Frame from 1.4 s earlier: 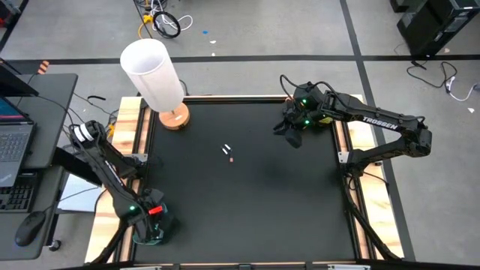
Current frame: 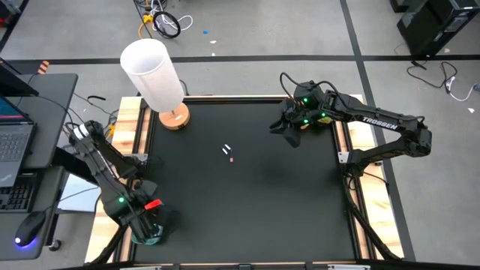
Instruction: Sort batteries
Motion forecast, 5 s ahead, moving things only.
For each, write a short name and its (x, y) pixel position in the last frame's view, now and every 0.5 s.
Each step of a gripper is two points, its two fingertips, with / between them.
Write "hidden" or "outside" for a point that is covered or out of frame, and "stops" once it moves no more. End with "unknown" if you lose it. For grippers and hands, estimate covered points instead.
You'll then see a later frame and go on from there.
left gripper: (158, 224)/(150, 229) (187, 192)/(182, 198) (216, 160)/(214, 168) (229, 149)/(228, 157) (230, 152)/(229, 158) (232, 155)/(231, 160) (248, 146)/(248, 150) (264, 137)/(264, 140) (277, 128)/(278, 131) (281, 122)/(281, 125) (280, 121)/(281, 126)
right gripper: (269, 127)/(270, 132) (270, 128)/(270, 133) (271, 129)/(271, 134) (270, 132)/(270, 138) (268, 138)/(268, 143) (266, 144)/(267, 149) (270, 134)/(271, 139) (274, 124)/(275, 130) (277, 115)/(278, 122) (277, 113)/(278, 119) (275, 114)/(276, 119)

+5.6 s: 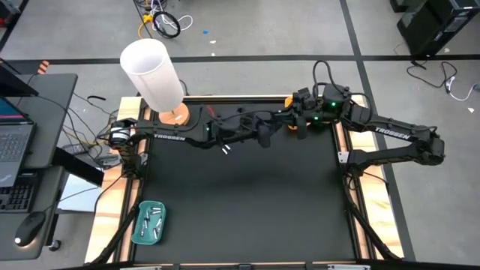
left gripper: (279, 119)/(281, 126) (261, 132)/(261, 140) (253, 138)/(253, 147) (252, 139)/(252, 148) (248, 141)/(247, 150) (242, 145)/(241, 153) (236, 149)/(234, 157) (230, 150)/(228, 157) (228, 148)/(227, 155) stops
right gripper: (272, 115)/(273, 118) (285, 108)/(285, 111) (290, 107)/(291, 110) (292, 111)/(293, 115) (293, 111)/(293, 116) (292, 109)/(292, 114) (291, 107)/(291, 113) (295, 111)/(295, 117) (297, 114)/(298, 120) stops

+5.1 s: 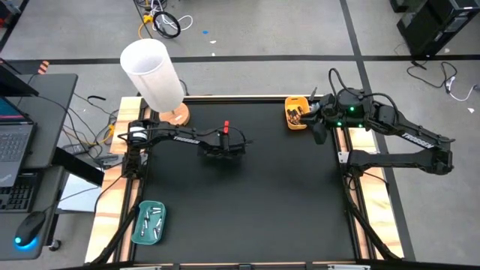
left gripper: (224, 148)/(223, 154) (224, 149)/(223, 153) (206, 160)/(204, 163) (183, 186)/(181, 189) (161, 220)/(158, 222) (153, 233)/(149, 236) (154, 233)/(148, 237) (173, 208)/(167, 213) (223, 153)/(222, 160) (227, 144)/(224, 151) (229, 146)/(223, 149)
right gripper: (299, 116)/(299, 122) (299, 116)/(299, 122) (296, 116)/(297, 122) (293, 115)/(293, 121) (289, 114)/(289, 120) (287, 114)/(287, 120) (287, 114)/(287, 120) (285, 115)/(285, 121) (277, 130)/(277, 135) stops

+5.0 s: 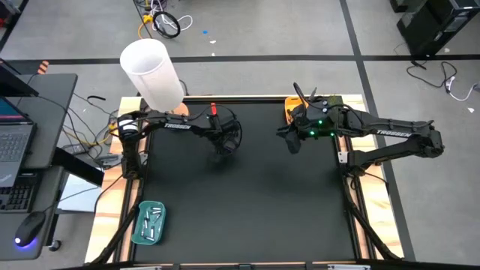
left gripper: (229, 146)/(223, 149) (228, 147)/(224, 149) (223, 132)/(218, 134) (215, 128)/(208, 131) (211, 128)/(204, 131) (212, 131)/(205, 133) (213, 134)/(208, 136) (214, 137)/(210, 138) (205, 153)/(201, 155) (193, 174)/(189, 176) (180, 192)/(177, 194)

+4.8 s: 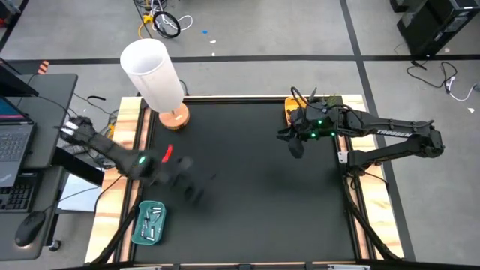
left gripper: (185, 186)/(182, 188) (172, 201)/(169, 203) (159, 216)/(156, 218) (157, 219)/(153, 221) (158, 218)/(152, 222) (159, 218)/(152, 222) (195, 181)/(191, 187) (194, 141)/(194, 148) (177, 124)/(178, 131) (170, 128)/(172, 134) (172, 133)/(173, 138)
right gripper: (277, 132)/(277, 137) (276, 132)/(276, 137) (275, 132)/(275, 137) (274, 132)/(274, 137) (273, 131)/(273, 136) (271, 127)/(271, 133) (293, 108)/(293, 113) (299, 107)/(299, 112) (304, 103)/(303, 107) (305, 106)/(304, 109) (307, 109)/(306, 112)

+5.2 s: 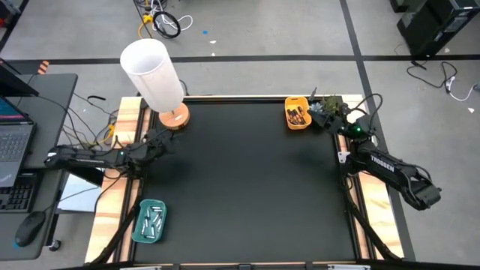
left gripper: (173, 135)/(174, 140) (178, 135)/(179, 140) (181, 135)/(182, 139) stops

